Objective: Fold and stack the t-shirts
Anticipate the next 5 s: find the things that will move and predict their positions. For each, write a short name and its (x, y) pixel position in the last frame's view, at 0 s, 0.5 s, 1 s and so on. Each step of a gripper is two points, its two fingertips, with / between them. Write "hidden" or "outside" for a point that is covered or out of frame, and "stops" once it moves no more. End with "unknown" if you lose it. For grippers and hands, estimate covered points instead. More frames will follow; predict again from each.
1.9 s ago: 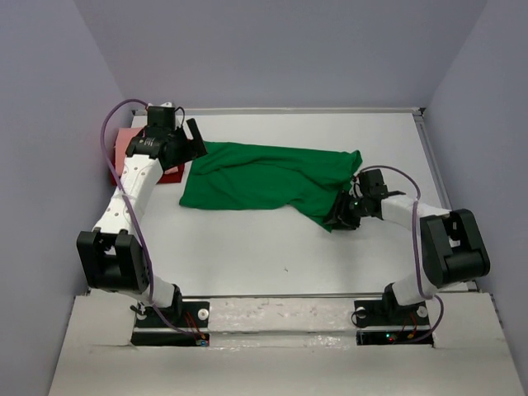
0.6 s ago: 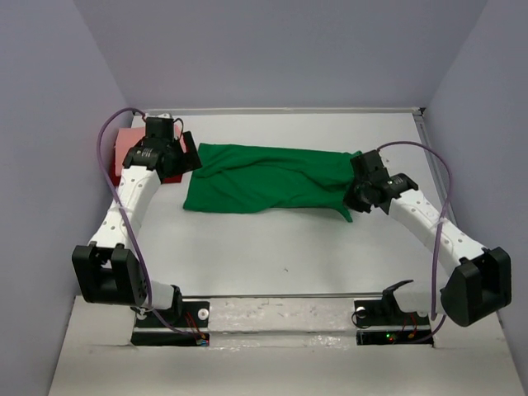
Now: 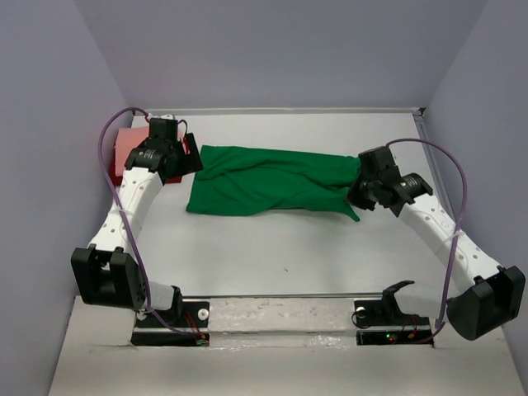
green t-shirt: (273, 181) (279, 193) stops
robot's left gripper: (169, 174)/(196, 167) (172, 174)/(200, 167) (173, 170)/(201, 164) (184, 169)/(212, 165) (187, 174)/(215, 169) (188, 169)/(216, 164) (188, 169)/(216, 164) (189, 168)/(217, 164) (188, 168)/(216, 164) (188, 168)/(216, 164) (185, 194)/(210, 189)
robot's right gripper: (347, 199)/(347, 199) (342, 207)/(351, 213) (345, 202)/(361, 212) (339, 247)/(354, 254) (334, 255)/(350, 261) (328, 243)/(343, 248) (333, 241)/(347, 247) (337, 251)/(350, 258) (332, 248)/(341, 253) (338, 243)/(338, 243) (340, 223)/(340, 223)

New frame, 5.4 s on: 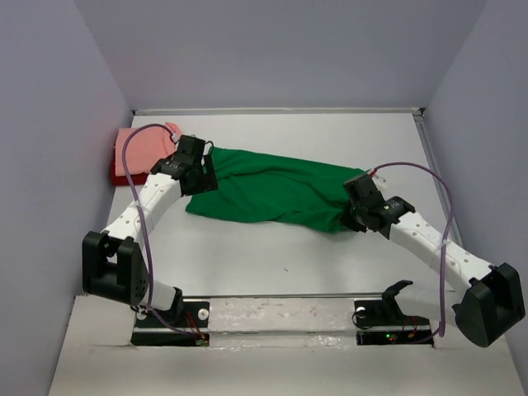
robot's left gripper: (184, 193)/(210, 188) (192, 194)/(218, 189) (195, 191)/(221, 187) (197, 181)/(223, 176) (197, 173)/(224, 169) stops
robot's right gripper: (343, 221)/(343, 221) (330, 215)/(330, 215) (330, 212)/(330, 212) (323, 214)/(323, 214) (306, 210)/(306, 210) (293, 203)/(306, 203) (304, 219)/(304, 219) (316, 229)/(316, 229) (320, 217)/(320, 217) (326, 210)/(326, 210) (349, 202)/(349, 202)

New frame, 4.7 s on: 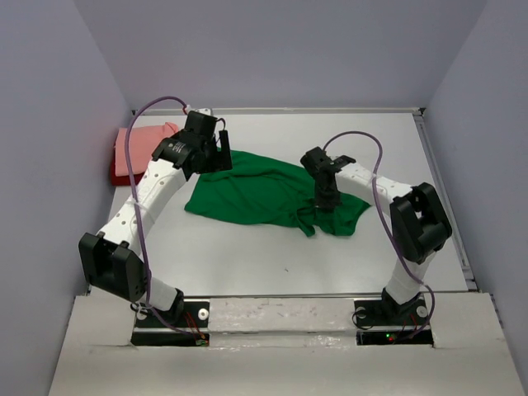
robot's left gripper: (199, 168)/(226, 165) (198, 171)/(227, 168) (201, 170)/(229, 167) (202, 182)/(228, 178) stops
robot's right gripper: (328, 209)/(328, 209) (352, 201)/(352, 201) (313, 196)/(316, 196) (308, 217)/(317, 217) (310, 213)/(320, 212) (311, 207)/(320, 206) (311, 208)/(312, 208) (310, 206)/(317, 206) (305, 210)/(312, 210) (307, 212)/(315, 211) (309, 213)/(313, 213)

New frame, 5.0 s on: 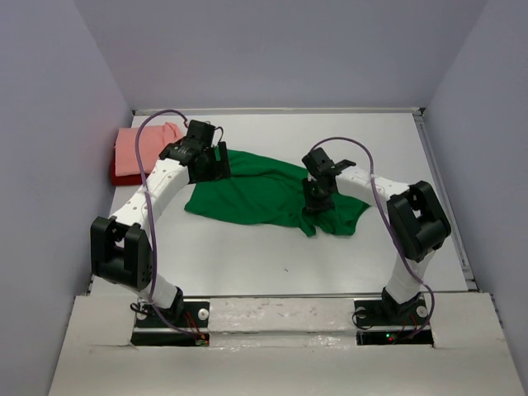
green t-shirt: (274, 194) (274, 194) (274, 193) (275, 193) (275, 193) (275, 193) (273, 187) (266, 170) (258, 182) (286, 190) (296, 192)
robot's left gripper: (199, 180)/(226, 176) (199, 191)/(217, 188) (193, 190)/(214, 186) (189, 201)/(215, 196) (188, 209)/(210, 203) (178, 211)/(197, 205) (190, 208)/(190, 208) (178, 126)/(178, 126) (142, 138)/(142, 138) (187, 125)/(187, 125) (134, 149)/(134, 149)
robot's right gripper: (309, 213)/(314, 213) (312, 213)/(312, 213) (317, 195)/(317, 195) (319, 195)/(319, 195) (322, 195)/(322, 195) (326, 196)/(326, 196) (329, 195)/(329, 195) (361, 150)/(361, 150) (441, 138)/(441, 138) (414, 134)/(414, 134) (471, 158)/(471, 158)

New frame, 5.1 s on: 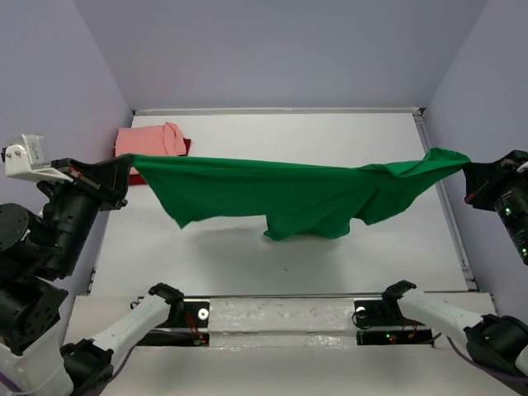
green t-shirt: (296, 192) (303, 195) (306, 197) (291, 203) (276, 209) (337, 174) (291, 174) (288, 171) (307, 154) (304, 159) (295, 170)
robot's left gripper: (133, 150)/(133, 150) (161, 125)/(161, 125) (157, 143)/(157, 143) (174, 133)/(174, 133) (195, 132)/(195, 132) (218, 116)/(218, 116) (212, 90)/(212, 90) (182, 109)/(182, 109) (184, 99)/(184, 99) (171, 98)/(171, 98) (168, 101)/(168, 101)
robot's right gripper: (470, 158)/(470, 158) (451, 145)/(451, 145) (470, 151)/(470, 151) (468, 156)/(468, 156) (375, 140)/(375, 140) (463, 118)/(463, 118) (390, 77)/(390, 77) (416, 114)/(416, 114) (415, 82)/(415, 82) (437, 102)/(437, 102) (436, 110)/(436, 110)

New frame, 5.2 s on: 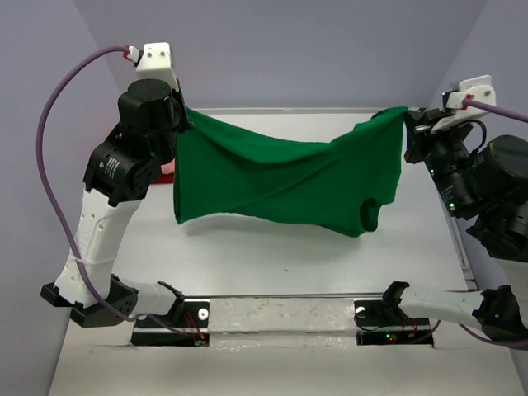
green t-shirt: (292, 173) (316, 170) (282, 187) (257, 199) (296, 188) (335, 177) (262, 174) (282, 164) (276, 182) (282, 172) (292, 160)
robot's left gripper: (175, 101)/(175, 101) (179, 101)/(179, 101) (179, 101)/(179, 101) (180, 102)/(180, 102) (183, 102)/(183, 102) (186, 102)/(186, 102) (188, 93)/(188, 93) (169, 108)/(169, 108) (176, 119)/(176, 119) (174, 111)/(174, 111) (164, 95)/(164, 95)
robot's right gripper: (411, 107)/(411, 107) (415, 96)/(415, 96) (342, 175)/(342, 175) (346, 195)/(346, 195) (398, 176)/(398, 176) (390, 90)/(390, 90) (348, 93)/(348, 93) (407, 101)/(407, 101) (393, 142)/(393, 142) (413, 127)/(413, 127) (408, 76)/(408, 76)

